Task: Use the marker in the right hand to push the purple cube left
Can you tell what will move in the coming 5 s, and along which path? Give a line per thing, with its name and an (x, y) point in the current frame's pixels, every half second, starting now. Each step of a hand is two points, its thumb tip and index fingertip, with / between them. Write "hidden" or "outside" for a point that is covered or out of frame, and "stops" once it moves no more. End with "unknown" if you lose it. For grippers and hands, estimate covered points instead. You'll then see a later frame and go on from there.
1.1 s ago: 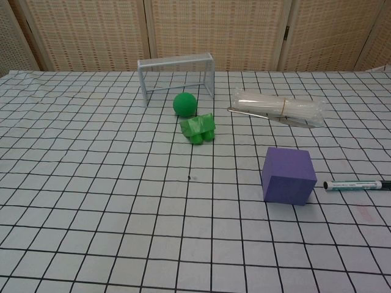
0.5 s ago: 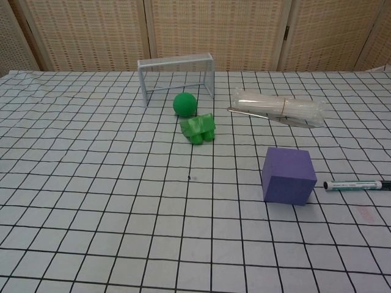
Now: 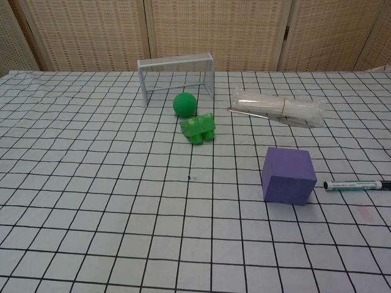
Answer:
purple cube: (288, 176) (288, 176) (288, 176) (288, 176) (288, 176) (288, 176) (288, 176) (288, 176) (266, 179) (231, 185) (199, 193)
white and green marker with black cap: (362, 186) (362, 186) (362, 186) (361, 185) (360, 186) (359, 184) (355, 178) (350, 174) (324, 174) (286, 175) (257, 179)
right robot hand: outside (390, 186)/(390, 175) (387, 187)/(383, 178) (384, 187)/(381, 180) (382, 187)/(380, 182) (383, 185)/(381, 180) (383, 179)/(380, 175) (376, 175)/(374, 170) (348, 175)/(345, 169) (310, 175)/(308, 169) (280, 176)/(278, 171)

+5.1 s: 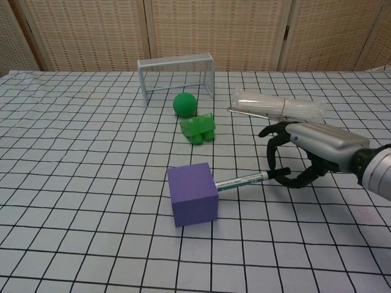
purple cube: (192, 195) (186, 197) (163, 197) (129, 196) (95, 196) (63, 197) (41, 194) (32, 190) stops
white and green marker with black cap: (251, 179) (248, 187) (227, 190) (192, 189) (159, 189) (126, 191) (102, 192) (105, 190) (160, 189) (200, 199) (208, 210)
right robot hand: (275, 176)/(272, 171) (273, 182)/(270, 176) (252, 183)/(249, 177) (218, 182)/(216, 175) (185, 181)/(183, 175) (153, 185)/(151, 178) (129, 185)/(127, 179) (131, 185)/(130, 178) (184, 185)/(182, 178) (226, 196)/(215, 175) (279, 183)/(250, 128)

